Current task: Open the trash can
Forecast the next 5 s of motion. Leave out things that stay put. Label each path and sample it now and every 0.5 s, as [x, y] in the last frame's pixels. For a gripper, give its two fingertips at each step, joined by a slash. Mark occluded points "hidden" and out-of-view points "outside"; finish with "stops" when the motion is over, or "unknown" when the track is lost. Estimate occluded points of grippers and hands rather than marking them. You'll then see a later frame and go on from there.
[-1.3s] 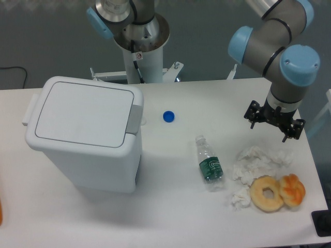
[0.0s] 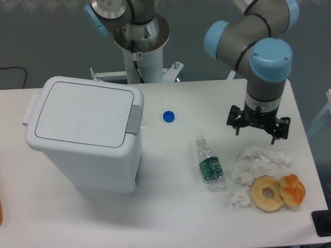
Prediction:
white lidded trash can: [86, 132] [86, 132] [86, 132] [86, 132] [86, 132] [86, 132] [86, 132] [86, 132] [82, 128] [79, 124] [79, 124]
gripper: [278, 141]/[245, 132] [254, 137]/[218, 133] [225, 124]/[189, 119] [187, 120]/[179, 119] [165, 120]/[165, 120] [147, 121]/[147, 121] [141, 120]/[141, 120] [140, 122]/[140, 122] [141, 123]/[141, 123] [143, 125]/[140, 124] [177, 129]/[139, 121]

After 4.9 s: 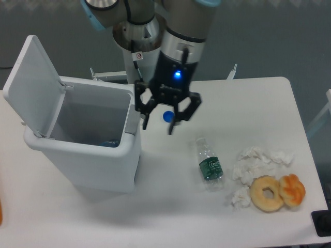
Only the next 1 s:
gripper: [168, 130]/[138, 123] [225, 140]/[187, 138] [269, 147]/[234, 141]

